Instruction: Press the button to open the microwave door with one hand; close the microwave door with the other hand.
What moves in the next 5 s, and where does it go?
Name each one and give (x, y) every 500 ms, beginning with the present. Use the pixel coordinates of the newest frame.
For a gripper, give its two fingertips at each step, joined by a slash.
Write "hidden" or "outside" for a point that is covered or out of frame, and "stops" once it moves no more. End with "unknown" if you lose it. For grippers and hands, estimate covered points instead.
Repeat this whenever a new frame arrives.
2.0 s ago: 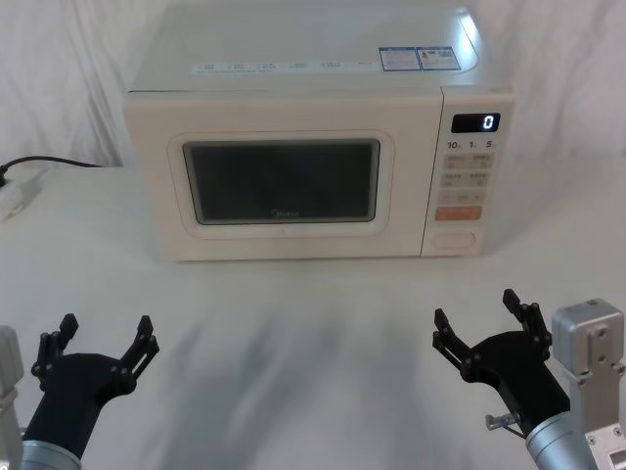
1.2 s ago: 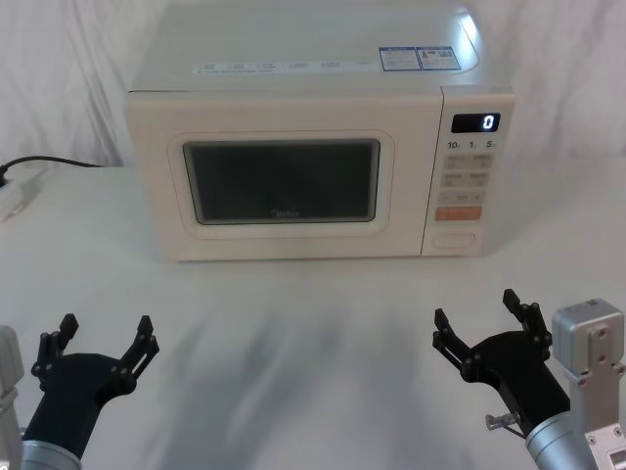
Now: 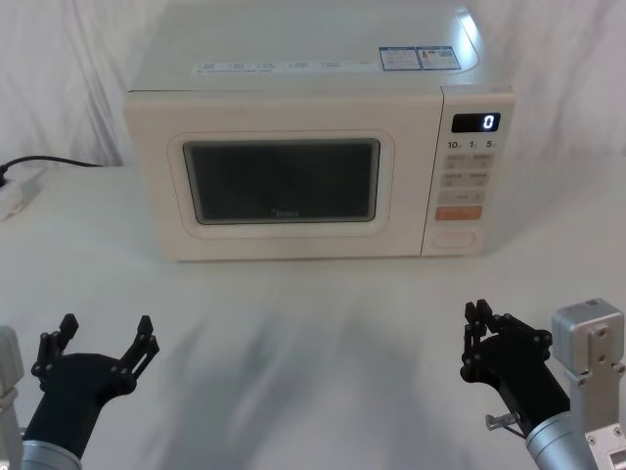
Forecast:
right gripper: (471, 305)/(481, 303) (471, 298)/(478, 296) (467, 285)/(473, 284) (461, 269)/(467, 268) (456, 250)/(462, 249) (454, 243)/(460, 242) (456, 240)/(462, 239) (460, 237)/(466, 236) (460, 235)/(466, 234) (457, 234)/(462, 233) (453, 233)/(459, 233)

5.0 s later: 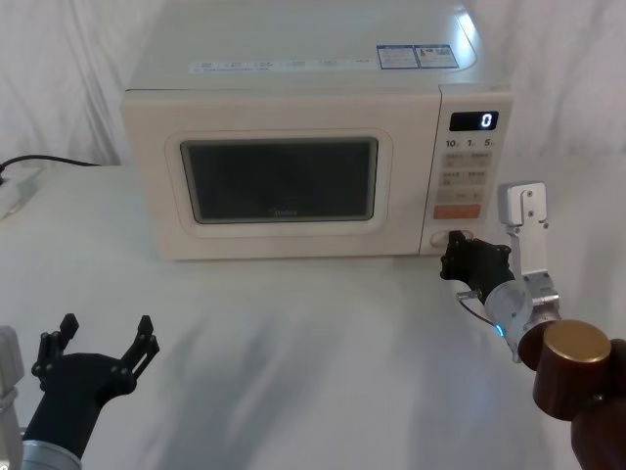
microwave door: (286, 175) (286, 175) (286, 175) (286, 175) (286, 175) (286, 175) (290, 196) (245, 256) (205, 277) stops
right gripper: (453, 233)/(459, 233) (450, 233)/(456, 232) (450, 232)/(456, 231) (451, 232)/(457, 231) (450, 231)/(456, 231) (450, 232)/(456, 231) (451, 232)/(457, 231) (452, 232)/(458, 231) (459, 231)/(466, 230) (473, 243)/(480, 242) (483, 261)/(490, 260)

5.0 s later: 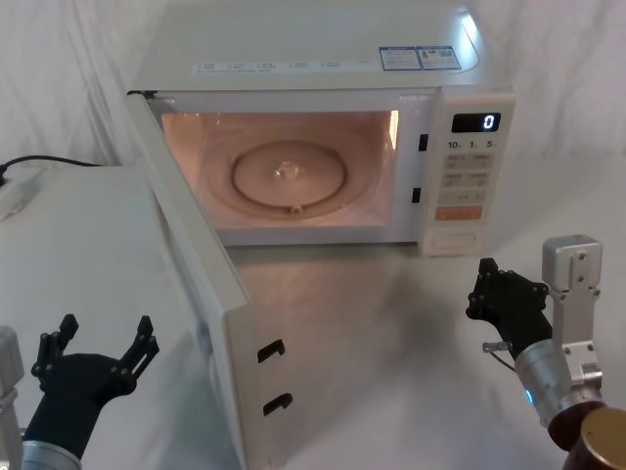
microwave door: (203, 280) (203, 280) (203, 280) (203, 280) (203, 280) (203, 280) (203, 280) (210, 277) (241, 258) (271, 233) (284, 213)
left gripper: (71, 317)/(145, 319) (71, 317)/(145, 319) (80, 318)/(135, 320) (93, 320)/(119, 321) (102, 318)/(110, 319) (114, 275)/(122, 277) (133, 235)/(141, 237) (164, 217)/(172, 219) (204, 201)/(213, 204) (252, 182)/(261, 185) (291, 171)/(298, 174)

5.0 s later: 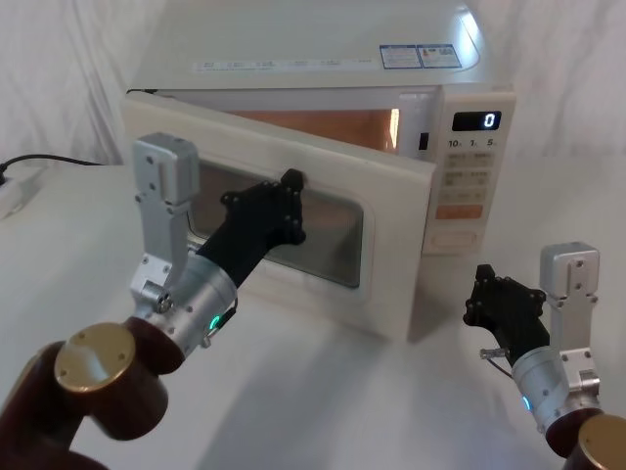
microwave door: (284, 213) (288, 199) (288, 190) (288, 183) (288, 179) stops
left gripper: (291, 171)/(298, 174) (322, 157)/(329, 159) (325, 144)/(332, 147) (325, 134)/(332, 136) (324, 127)/(332, 129) (327, 122)/(335, 124) (329, 122)/(336, 124) (329, 124)/(336, 126) (323, 131)/(330, 133) (278, 165)/(285, 167) (220, 204)/(228, 206)

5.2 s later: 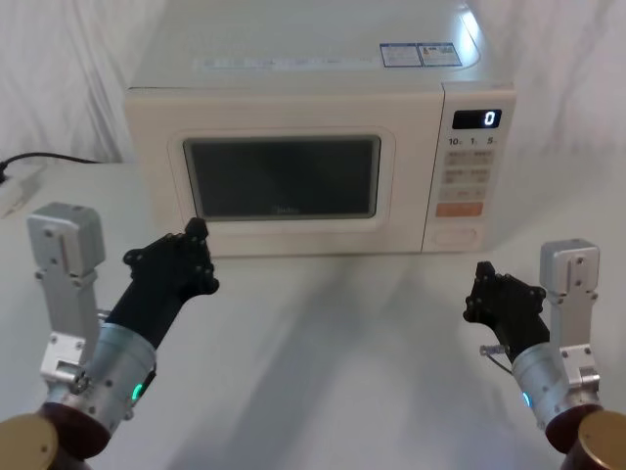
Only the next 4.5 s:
left gripper: (194, 220)/(202, 222) (178, 244)/(186, 246) (162, 269)/(170, 270) (150, 282)/(164, 283) (142, 279)/(174, 281) (130, 278)/(187, 282) (125, 278)/(192, 283) stops
right gripper: (481, 264)/(488, 263) (481, 266)/(488, 265) (481, 267)/(488, 266) (481, 268)/(488, 267) (481, 268)/(488, 267) (480, 268)/(488, 267) (470, 268)/(495, 264) (458, 269)/(506, 262) (452, 270)/(512, 261) (452, 269)/(513, 261)

